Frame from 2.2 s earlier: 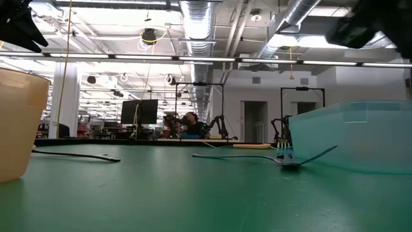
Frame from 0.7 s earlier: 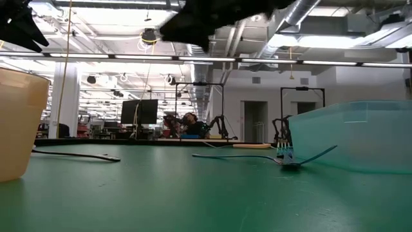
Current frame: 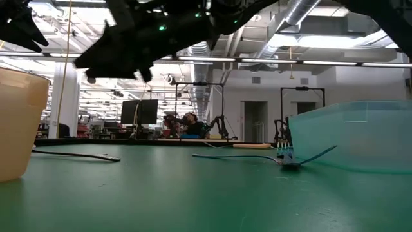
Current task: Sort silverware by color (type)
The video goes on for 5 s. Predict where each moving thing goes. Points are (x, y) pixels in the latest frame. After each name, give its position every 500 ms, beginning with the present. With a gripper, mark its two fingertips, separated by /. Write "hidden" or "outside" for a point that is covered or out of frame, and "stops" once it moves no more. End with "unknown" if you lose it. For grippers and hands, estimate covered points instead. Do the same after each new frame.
silver fork: (70, 155) (70, 155) (71, 155) (79, 154) (78, 154) (75, 154) (75, 154) (75, 154) (75, 154) (81, 154) (85, 153)
robot's right gripper: (75, 63)/(86, 72) (38, 92)/(54, 100) (53, 155)/(69, 155) (60, 147)/(76, 148) (56, 147)/(71, 149) (51, 129)/(67, 129) (51, 130)/(67, 130) (59, 147)/(74, 146) (66, 161)/(79, 159) (82, 161)/(83, 161) (86, 120)/(86, 120)

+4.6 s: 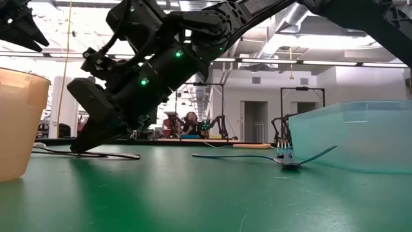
silver fork: (82, 153) (86, 153) (90, 152) (94, 151) (97, 151) (100, 151) (104, 151) (107, 151) (109, 150) (109, 150) (117, 150)
silver utensil: (59, 153) (59, 153) (59, 153) (59, 153) (62, 153) (66, 152) stops
robot's right gripper: (83, 160)/(83, 159) (88, 119)/(88, 119) (71, 118)/(80, 121) (77, 129)/(91, 131) (83, 155)/(96, 154) (105, 160)/(109, 160) (108, 146)/(108, 146) (99, 129)/(100, 129) (92, 132)/(105, 136) (105, 158)/(117, 159) (119, 165)/(120, 165)

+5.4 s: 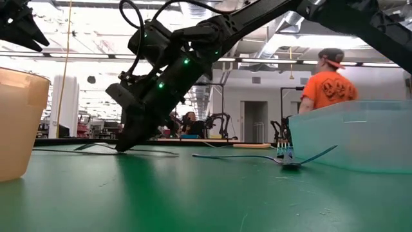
silver fork: (125, 150) (112, 119) (91, 78) (55, 1) hidden hidden hidden hidden hidden hidden hidden
orange plastic bin: (14, 124) (14, 124) (14, 124) (14, 124) (14, 124) (14, 124) (17, 124) (19, 124) (25, 124) (31, 124) (34, 124)
robot's right gripper: (119, 148)/(119, 148) (107, 116)/(108, 117) (82, 84)/(82, 84) outside outside outside outside outside outside outside outside

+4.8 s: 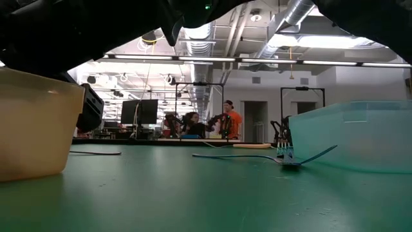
robot's left gripper: (40, 53)/(45, 48) (40, 53)/(44, 48) (40, 53)/(44, 48) (40, 54)/(45, 48) (40, 53)/(45, 48) (41, 53)/(45, 48) (40, 53)/(46, 48) (42, 51)/(49, 46) (43, 48)/(51, 44) stops
robot's right gripper: outside outside outside outside outside outside (252, 25)/(254, 26) (258, 74)/(259, 74) (250, 101)/(252, 102) (262, 85)/(262, 87) (247, 103)/(248, 103)

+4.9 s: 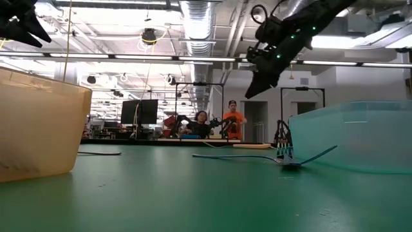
wooden-handled fork: (238, 146) (238, 146) (238, 146) (238, 146) (238, 146) (238, 146) (236, 142) (234, 139) (227, 124) (234, 97) (260, 73)
robot's right gripper: (246, 98)/(247, 98) (243, 118)/(244, 118) (229, 132)/(232, 131) (228, 143)/(230, 140) (233, 148)/(236, 146) (235, 150)/(238, 148) (236, 150)/(236, 149) (235, 150)/(236, 149) (222, 127)/(223, 126) (226, 100)/(227, 100) (252, 70)/(252, 71)

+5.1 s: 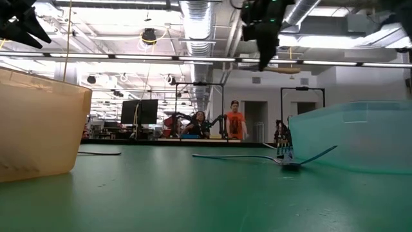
wooden-handled fork: (266, 68) (303, 72) (330, 72) (346, 67) (370, 77) (389, 116) (395, 146) (394, 157) (392, 160) stops
robot's right gripper: (260, 70)/(261, 71) (305, 85)/(306, 86) (315, 71)/(315, 72) (328, 65)/(328, 66) (353, 79)/(352, 80) (395, 115)/(392, 116) outside outside (408, 164)/(402, 164) (405, 156)/(400, 157) (377, 135)/(372, 135)

